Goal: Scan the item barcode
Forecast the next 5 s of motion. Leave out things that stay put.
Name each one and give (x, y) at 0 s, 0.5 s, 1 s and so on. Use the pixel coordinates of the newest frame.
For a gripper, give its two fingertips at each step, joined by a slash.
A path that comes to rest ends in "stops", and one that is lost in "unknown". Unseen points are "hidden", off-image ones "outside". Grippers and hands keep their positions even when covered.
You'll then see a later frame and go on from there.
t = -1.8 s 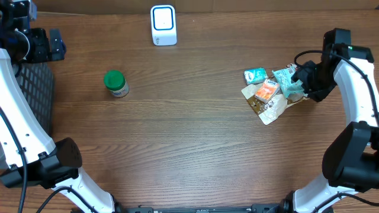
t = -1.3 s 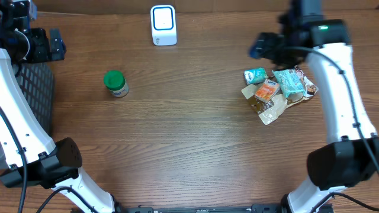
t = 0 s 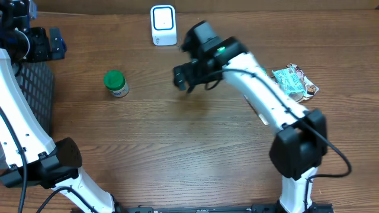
white jar with green lid: (116, 83) (116, 83) (116, 83) (116, 83) (116, 83) (119, 83) (125, 84) (146, 86) (175, 92) stops
robot's left gripper: (28, 50)/(66, 45) (59, 46)/(88, 36) (89, 55)/(120, 48) (96, 69)/(124, 61) (98, 71)/(124, 65) (101, 77)/(124, 73) (108, 77)/(129, 73) (142, 79)/(162, 77) (163, 84)/(186, 85) (127, 59)/(157, 54) (79, 51)/(111, 40)
robot's right gripper: (177, 84)/(203, 76) (246, 60)/(274, 64) (250, 62)/(278, 66) (250, 63)/(278, 67) (250, 63)/(278, 67) (251, 63)/(280, 67) (252, 63)/(280, 67) (252, 63)/(281, 67) (252, 63)/(280, 67) (251, 62)/(280, 66) (217, 64)/(246, 61)

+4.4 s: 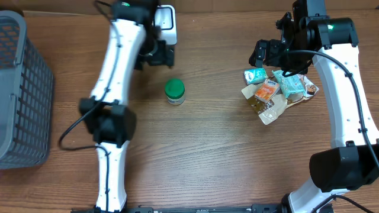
robot's left gripper: (139, 65)/(168, 62) (84, 50)/(116, 40) (57, 55)/(89, 41) stops
robot's right gripper: (252, 63)/(280, 67) (227, 63)/(255, 62) (181, 66)/(209, 60) (176, 81)/(204, 74) (189, 83)/(217, 77) (183, 83)/(210, 77) (179, 81)/(206, 75) (176, 74)/(202, 65) (220, 35)/(248, 35) (325, 13)/(355, 27) outside

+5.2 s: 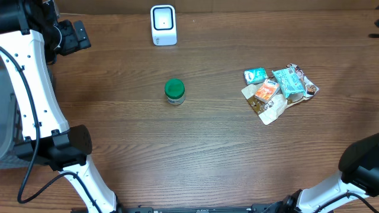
robot's right gripper: outside outside/(378, 13) (250, 23)/(277, 29) (236, 36)/(263, 39) (209, 44)/(237, 41) (190, 74)/(216, 65) (187, 75)/(212, 65) (183, 65)/(208, 55) (166, 75)/(190, 62) (164, 90)/(183, 79) (172, 104)/(185, 91)

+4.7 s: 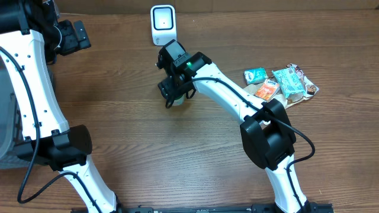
white jar with green lid: (175, 93) (175, 94) (175, 95) (177, 101) (180, 109) (181, 111) (181, 111) (182, 99) (185, 108) stops
robot's right gripper: (166, 95)/(181, 85) (176, 108)/(187, 90) (162, 84)/(184, 77) (169, 88)/(188, 88) (179, 95)/(190, 93) (169, 107)/(192, 102) (175, 110)/(190, 107) (179, 106)/(187, 93) (190, 117)/(185, 98) (177, 106)/(186, 80) (169, 107)/(190, 91)

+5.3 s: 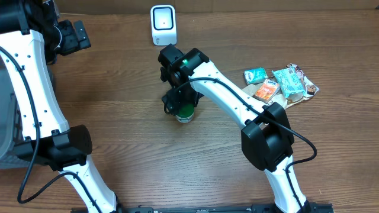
white jar with green lid: (184, 110) (184, 110) (185, 109) (185, 102) (187, 75) hidden hidden (164, 4) (164, 5) (175, 17) (221, 61)
robot's right gripper: (174, 112)/(192, 98) (173, 112)/(192, 98) (176, 110)/(192, 99) (180, 107)/(191, 99) (179, 64)/(191, 61) (189, 41)/(197, 36) (162, 4)/outside (162, 5)/outside (163, 14)/outside (165, 24)/(173, 10) (222, 55)/(237, 51)

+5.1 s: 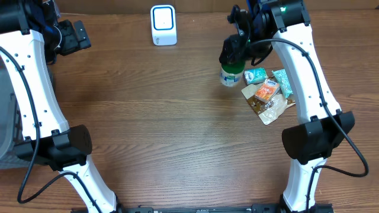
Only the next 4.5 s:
white jar with green lid: (232, 72) (236, 88) (237, 89) (239, 88) (239, 88) (234, 86) (228, 91) (229, 93) (230, 95) (231, 97)
robot's right gripper: (225, 61)/(239, 57) (230, 78)/(243, 76) (231, 79)/(244, 77) (232, 78)/(245, 77) (232, 78)/(245, 77) (225, 81)/(237, 79) (222, 84)/(235, 81) (223, 85)/(235, 82) (223, 85)/(235, 82) (223, 86)/(240, 82)

